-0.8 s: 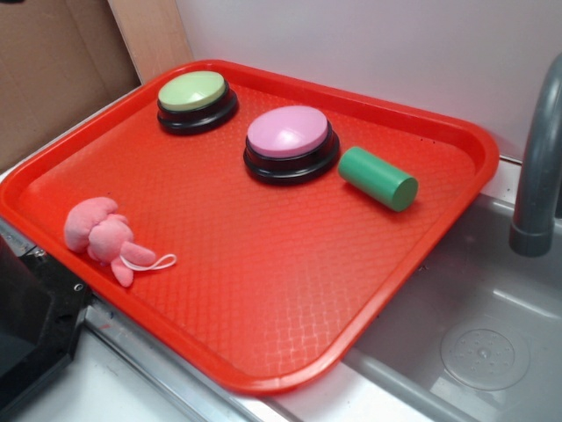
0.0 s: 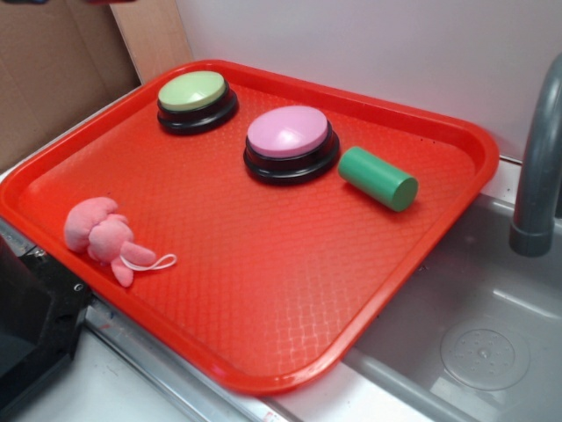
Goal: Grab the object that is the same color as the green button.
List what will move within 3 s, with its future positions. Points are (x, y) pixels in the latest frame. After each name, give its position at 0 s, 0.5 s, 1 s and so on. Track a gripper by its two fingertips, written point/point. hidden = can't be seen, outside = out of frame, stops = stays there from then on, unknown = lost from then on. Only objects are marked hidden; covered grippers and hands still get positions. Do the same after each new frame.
green cylinder: (378, 178) (378, 178) (378, 178) (368, 185) (363, 187) (274, 86) (220, 25)
robot's right gripper: (71, 24)/(141, 20) (238, 72)/(328, 51) (333, 169)/(411, 139) (341, 214)/(410, 191) (343, 204)/(395, 187) (291, 105)/(349, 99) (190, 8)/(232, 3)

